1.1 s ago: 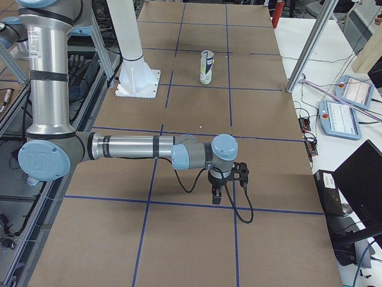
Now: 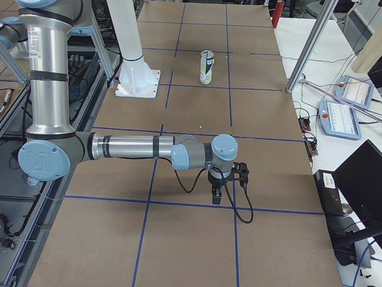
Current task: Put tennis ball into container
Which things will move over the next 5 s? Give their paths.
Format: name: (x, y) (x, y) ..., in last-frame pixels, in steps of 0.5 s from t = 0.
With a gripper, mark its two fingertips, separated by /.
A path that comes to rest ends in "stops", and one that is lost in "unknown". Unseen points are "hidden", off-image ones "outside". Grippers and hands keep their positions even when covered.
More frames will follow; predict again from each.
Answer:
yellow tennis ball: (209, 61) (209, 61) (209, 61) (209, 61) (209, 61) (209, 61) (210, 60) (210, 56) (211, 53) (211, 49) (210, 46)
left gripper: outside outside (216, 36)/(216, 32) (212, 50)/(212, 46) (211, 56)/(211, 51) (211, 61)/(211, 56) (210, 62)/(210, 57) (210, 59)/(210, 54) (211, 55)/(211, 51) (211, 52)/(211, 47) (210, 48)/(211, 43)

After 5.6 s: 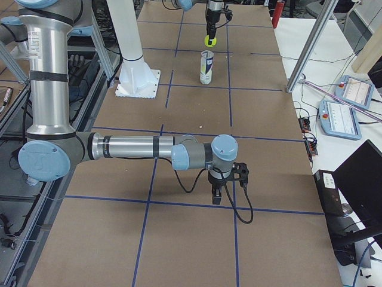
yellow tennis ball: (210, 41) (209, 47) (208, 52) (208, 55) stops
left gripper: (210, 44)/(211, 39) (209, 47)/(210, 42) (208, 50)/(208, 45) (212, 43)/(212, 38) (221, 25)/(221, 21) outside outside outside outside outside outside

